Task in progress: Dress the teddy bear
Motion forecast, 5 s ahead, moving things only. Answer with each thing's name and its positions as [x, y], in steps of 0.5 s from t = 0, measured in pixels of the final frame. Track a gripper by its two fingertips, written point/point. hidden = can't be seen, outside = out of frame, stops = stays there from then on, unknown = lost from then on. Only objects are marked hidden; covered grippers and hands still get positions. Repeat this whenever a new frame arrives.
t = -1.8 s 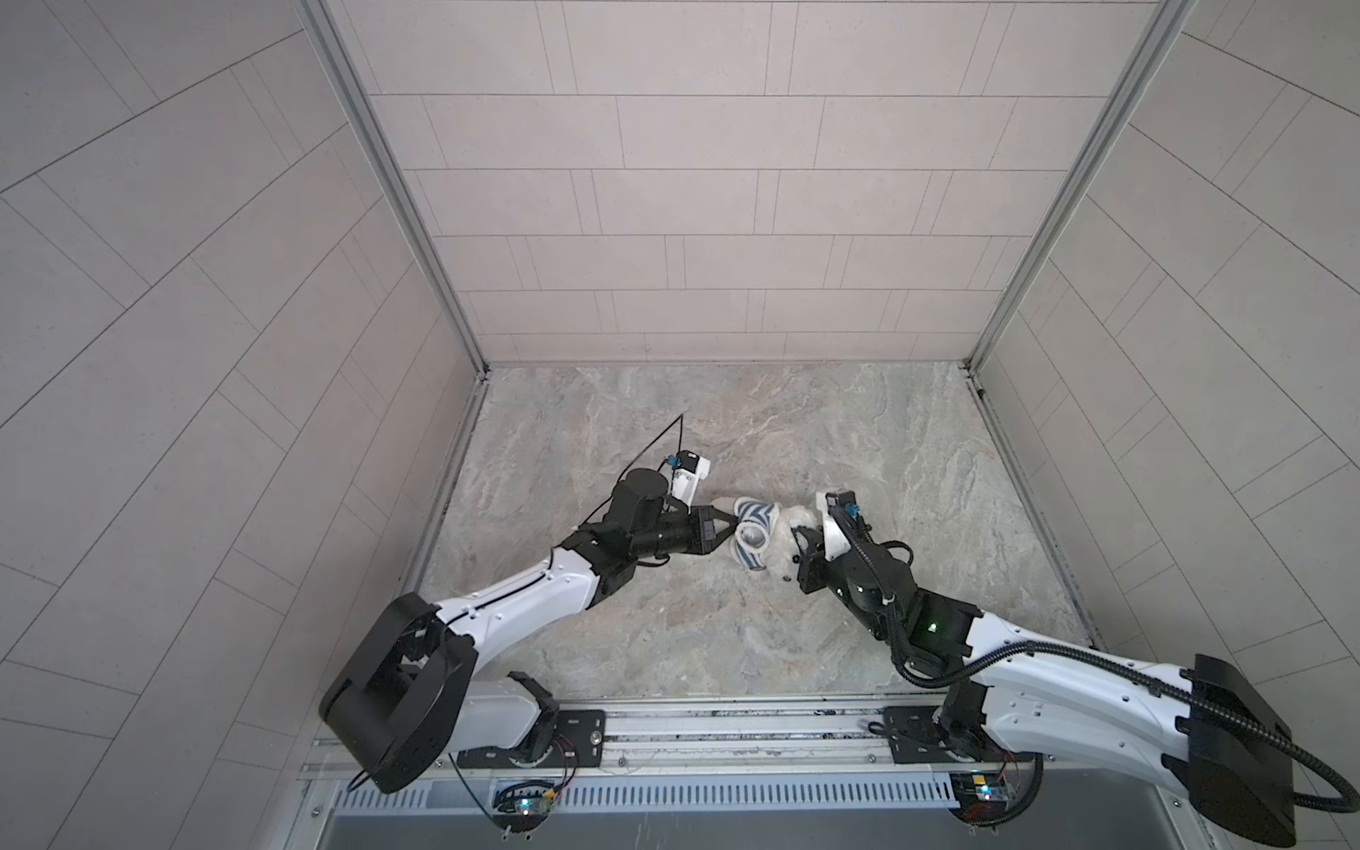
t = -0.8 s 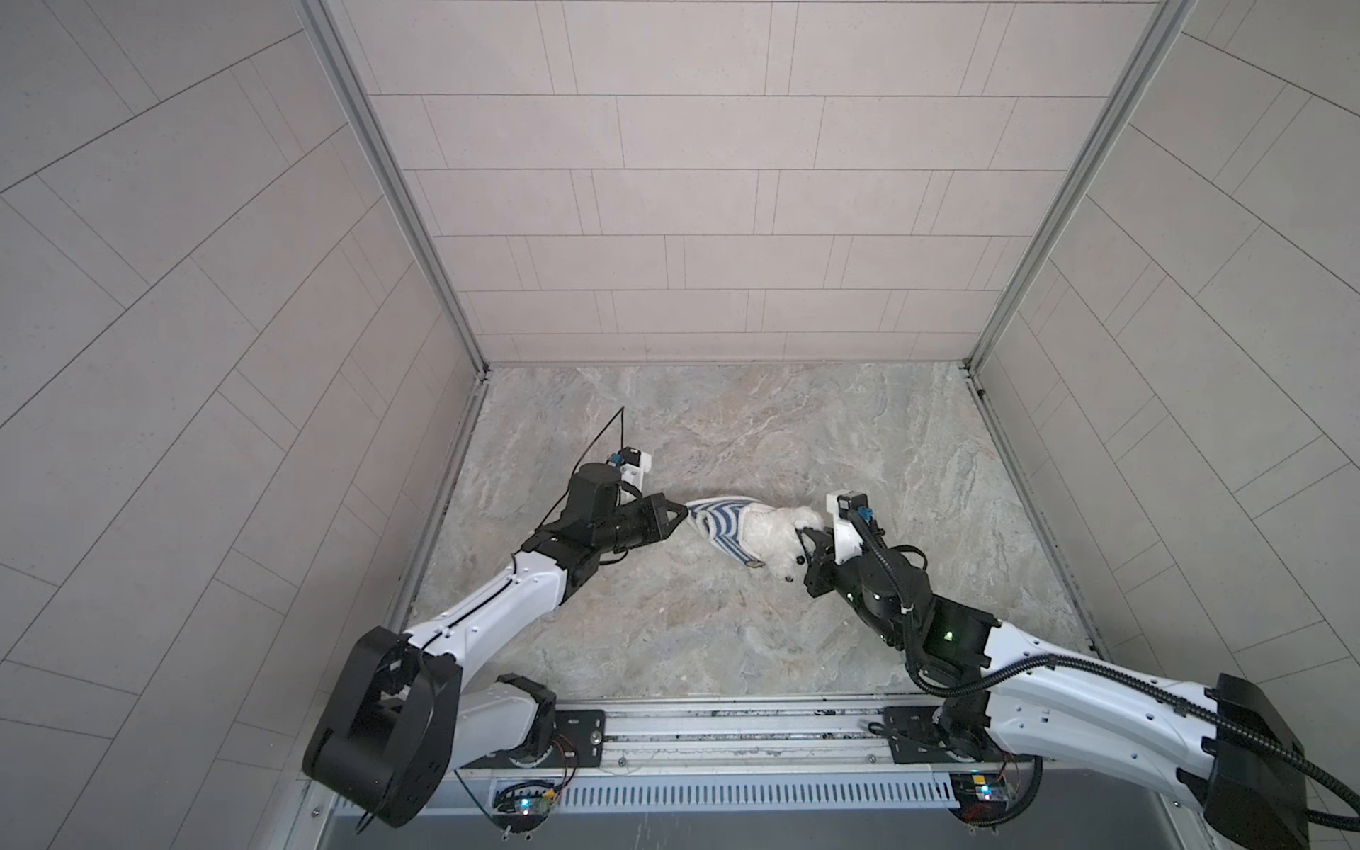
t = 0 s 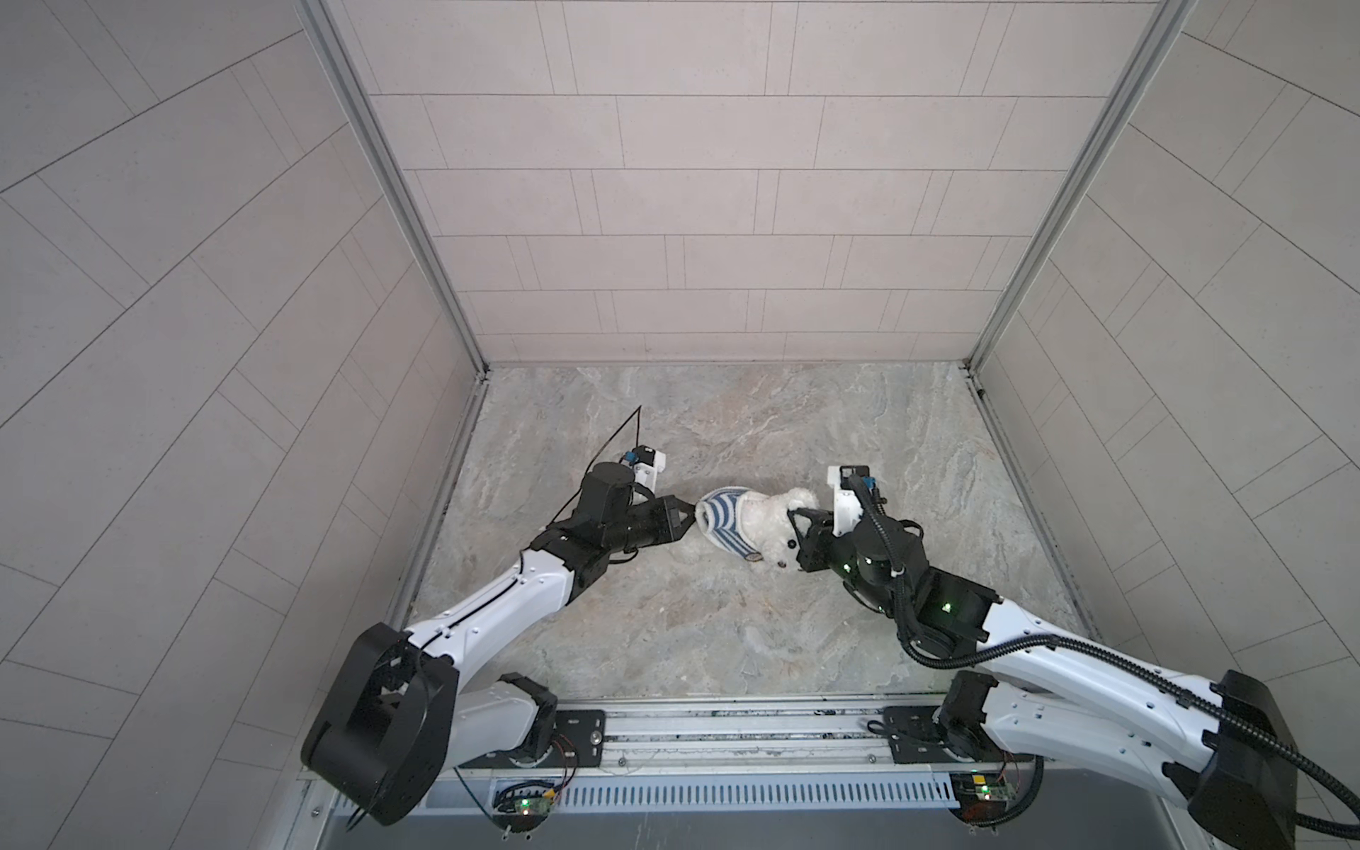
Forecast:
blue and white striped sweater: [727, 521] [742, 517] [755, 513] [756, 509] [765, 504] [769, 497] [769, 497] [766, 501] [757, 512] [749, 516] [744, 518]
left gripper: [695, 506]/[695, 516] [700, 510]/[698, 521] [703, 514]/[701, 525] [703, 514]/[701, 526] [718, 523]/[716, 535] [750, 527]/[748, 540] [753, 528]/[750, 543] [752, 533]/[750, 548] [745, 545]/[743, 556] stops
right gripper: [788, 510]/[799, 546] [800, 504]/[806, 533] [809, 498]/[811, 521] [803, 490]/[809, 513] [814, 478]/[820, 504] [837, 521]/[844, 544] [825, 537]/[834, 559] [815, 551]/[825, 573] [803, 554]/[813, 577] [788, 552]/[801, 575] [781, 552]/[795, 576]

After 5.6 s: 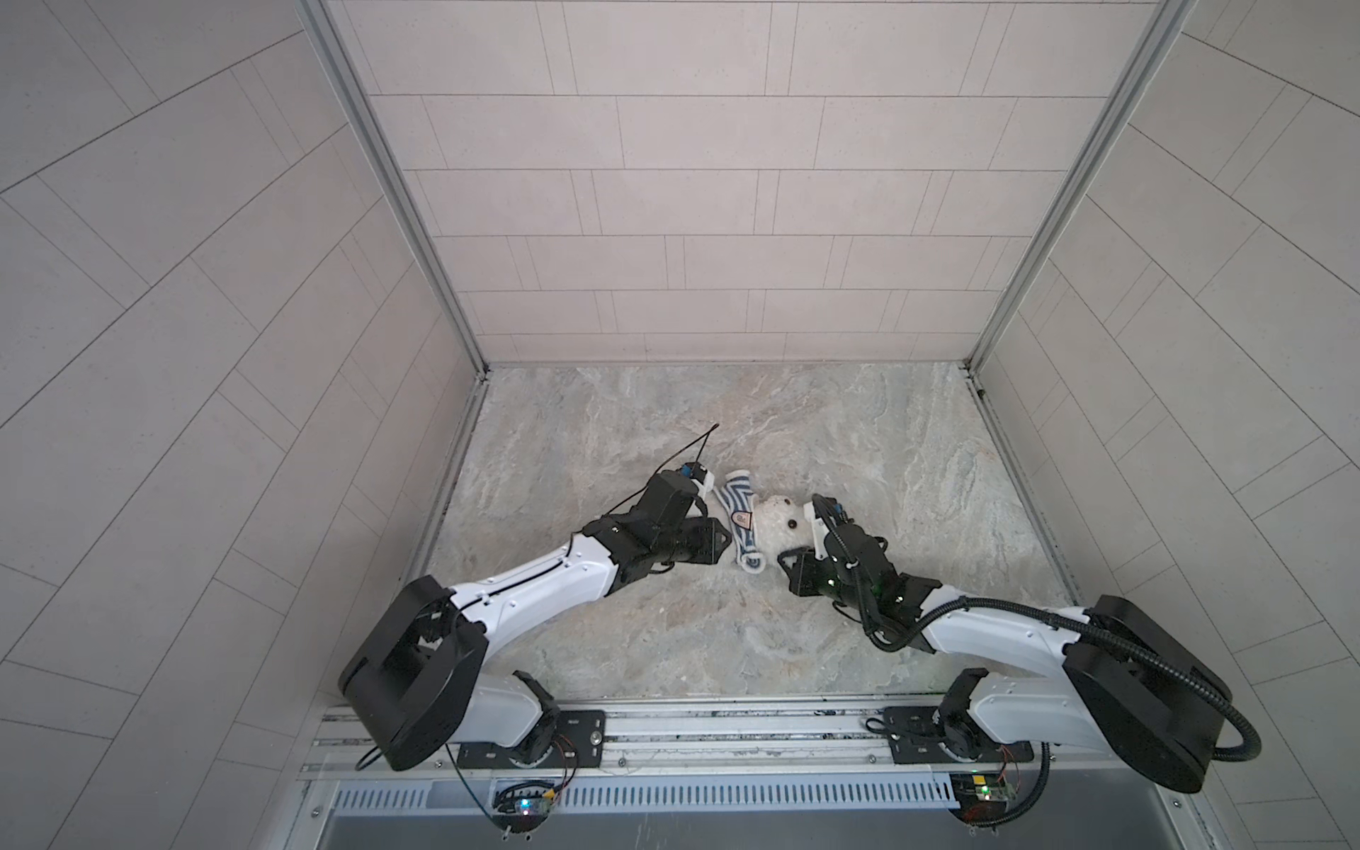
white teddy bear: [748, 521] [748, 521] [749, 521] [752, 523] [757, 527] [765, 538] [771, 540] [774, 536] [777, 532] stops
blue and white striped sweater: [739, 521] [738, 521] [739, 521] [739, 521] [742, 527] [752, 540] [748, 548] [753, 543] [758, 539] [760, 534] [759, 526]
left gripper: [731, 533]/[729, 544] [739, 532]/[737, 544] [743, 531]/[741, 544] [737, 529]/[735, 542] [735, 548]/[733, 555] [737, 565]/[735, 574] [718, 580]/[716, 591] [725, 569]/[723, 577] [732, 557]/[730, 564] [748, 572]/[746, 579] [760, 580]/[757, 588]
right gripper: [778, 557]/[791, 580] [776, 557]/[789, 580] [776, 558]/[788, 582] [782, 557]/[795, 582] [801, 557]/[812, 582] [816, 565]/[822, 589] [818, 563]/[824, 589] [821, 560]/[825, 586] [824, 557]/[826, 583] stops

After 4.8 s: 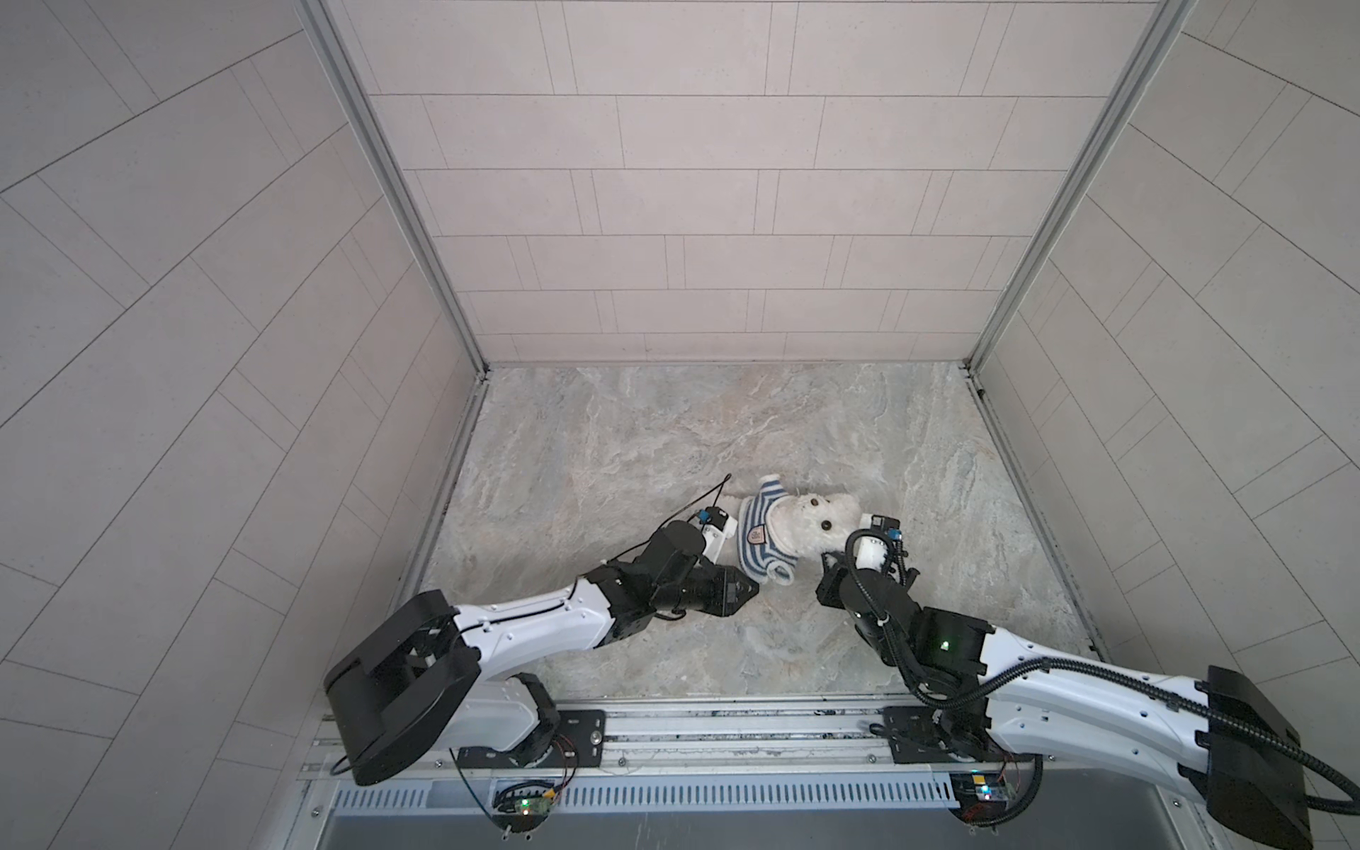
white teddy bear: [782, 527] [782, 516] [784, 512] [789, 509] [790, 505] [786, 504] [784, 505] [784, 507] [774, 497] [763, 488] [753, 481]
blue and white striped sweater: [761, 531] [757, 518] [763, 512] [770, 507] [771, 503] [763, 500] [760, 502] [763, 504] [752, 499] [739, 493] [727, 489]
left gripper: [759, 584]/[757, 593] [763, 572]/[759, 582] [755, 547]/[753, 556] [755, 531]/[753, 540] [748, 519]/[745, 528] [726, 512]/[724, 519] [723, 513]/[721, 519] [734, 515]/[732, 521] [727, 517]/[726, 525] [717, 520]/[717, 531] [709, 522]/[709, 535]
right gripper: [822, 552]/[822, 578] [816, 546]/[816, 572] [816, 545]/[816, 570] [816, 544]/[815, 569] [819, 543]/[819, 568] [827, 543]/[829, 569] [830, 545]/[832, 570] [829, 546]/[831, 572] [819, 532]/[823, 557] [808, 516]/[815, 540] [798, 501]/[808, 524]

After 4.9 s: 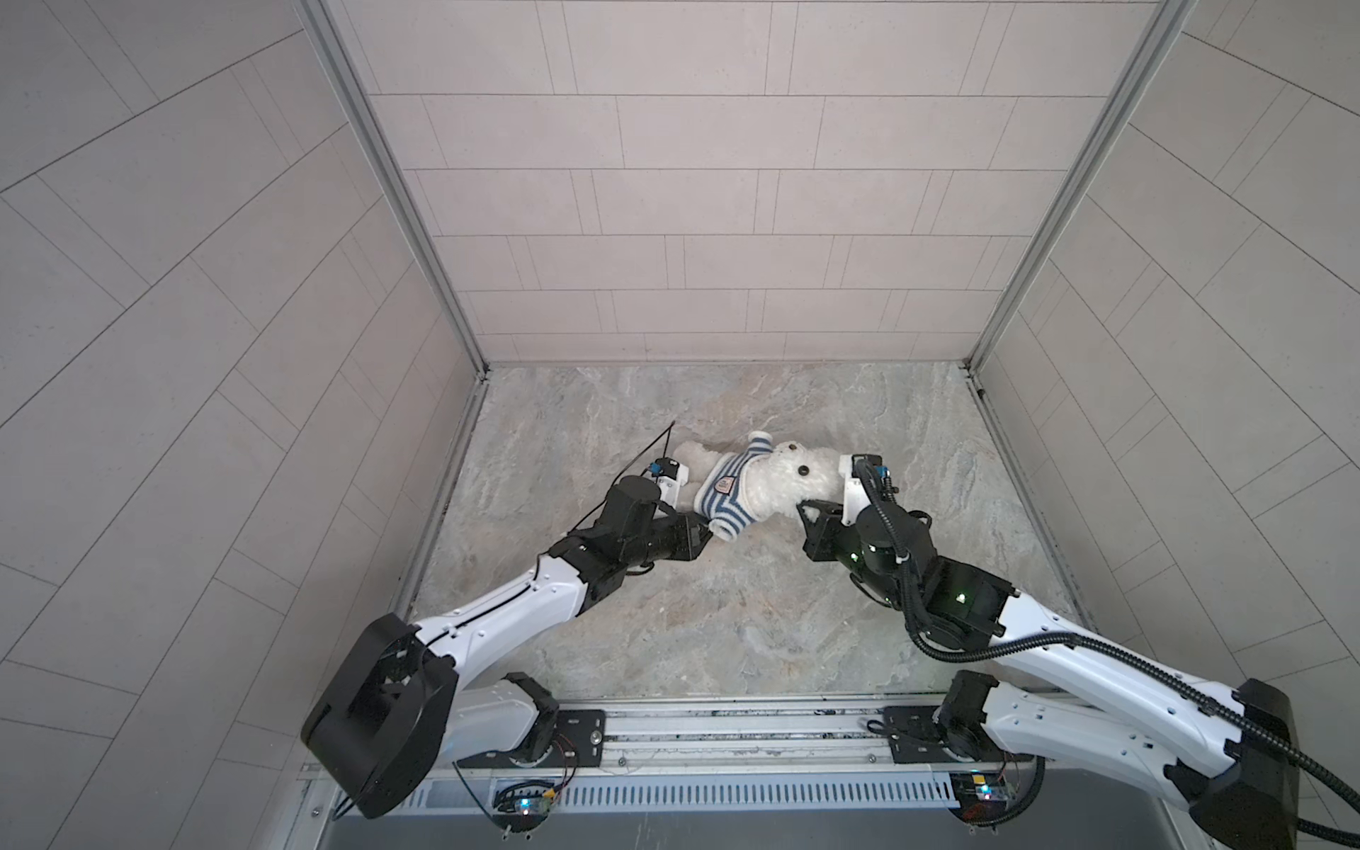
white teddy bear: [754, 480] [751, 484] [745, 499] [732, 526] [722, 546] [722, 557] [729, 542] [737, 538] [750, 533] [745, 539] [739, 546]
blue and white striped sweater: [729, 489] [729, 493] [729, 514] [719, 544] [716, 565] [720, 580] [733, 569] [739, 563] [752, 555] [747, 558] [742, 562]
left gripper: [710, 523]/[710, 535] [710, 527]/[709, 538] [709, 532]/[707, 542] [693, 519]/[691, 528] [674, 499]/[672, 508] [688, 510]/[686, 516] [697, 514]/[695, 523] [710, 516]/[708, 525] [718, 527]/[716, 535] [714, 531]/[711, 541] [709, 535]/[705, 546]
right gripper: [799, 504]/[808, 527] [801, 494]/[815, 514] [800, 497]/[815, 514] [786, 512]/[800, 525] [780, 518]/[791, 529] [771, 521]/[780, 533] [773, 504]/[782, 518] [780, 497]/[788, 512] [788, 493]/[795, 510] [775, 493]/[783, 512] [763, 493]/[772, 515]

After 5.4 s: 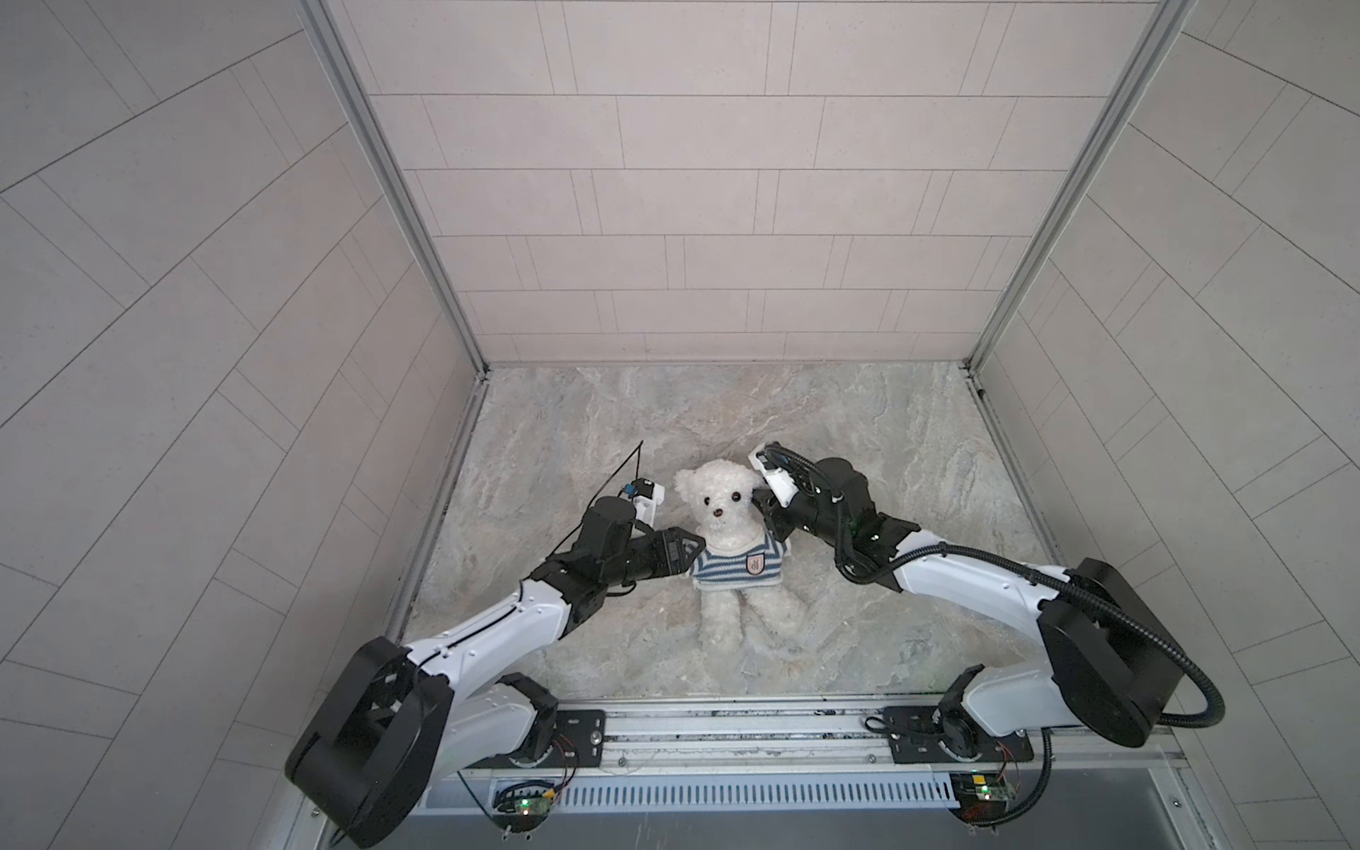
white teddy bear: [735, 550] [731, 537] [729, 533] [729, 533] [731, 534] [730, 535] [727, 535] [725, 535] [726, 529] stops
blue and white striped sweater: [737, 565] [733, 542] [730, 535] [731, 538] [737, 539] [734, 538] [730, 538] [727, 538] [731, 534] [735, 529] [740, 526]
left gripper: [706, 538]/[701, 550] [701, 539]/[698, 552] [699, 541]/[697, 554] [707, 547]/[705, 557] [714, 551]/[711, 561] [711, 563]/[707, 574] [709, 575]/[705, 586] [706, 574]/[701, 586] [704, 562]/[702, 577] [710, 552]/[710, 569] [704, 547]/[708, 566]
right gripper: [752, 493]/[763, 516] [748, 484]/[761, 507] [736, 518]/[751, 539] [733, 565]/[747, 584] [753, 569]/[760, 589] [764, 561]/[766, 582] [758, 562]/[761, 584] [754, 563]/[759, 584] [748, 564]/[755, 585] stops

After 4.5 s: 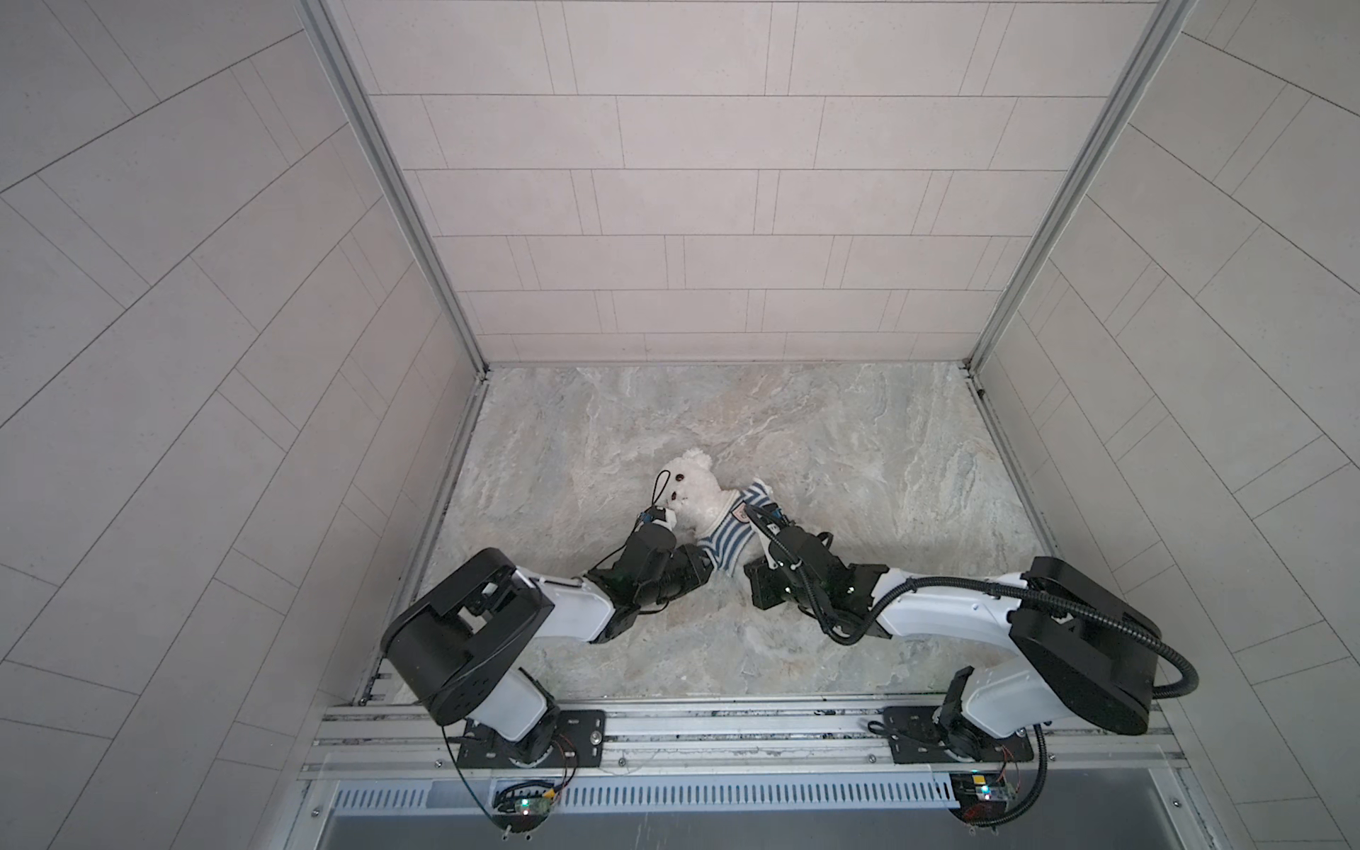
left gripper: [710, 552]/[710, 569] [704, 547]/[708, 566] [716, 551]/[719, 567] [729, 562]/[730, 574] [729, 570]/[726, 580] [725, 577]/[720, 586] [714, 572]/[710, 583] [707, 571]/[703, 585] [704, 574]/[699, 588] [703, 572]/[699, 589] [705, 562]/[701, 573]
right gripper: [744, 565]/[752, 586] [739, 567]/[748, 588] [740, 570]/[750, 590] [756, 565]/[762, 586] [774, 565]/[776, 586] [776, 565]/[776, 586] [754, 564]/[754, 586] [736, 562]/[739, 585] [719, 559]/[728, 582] [718, 559]/[727, 582] [754, 551]/[763, 576]

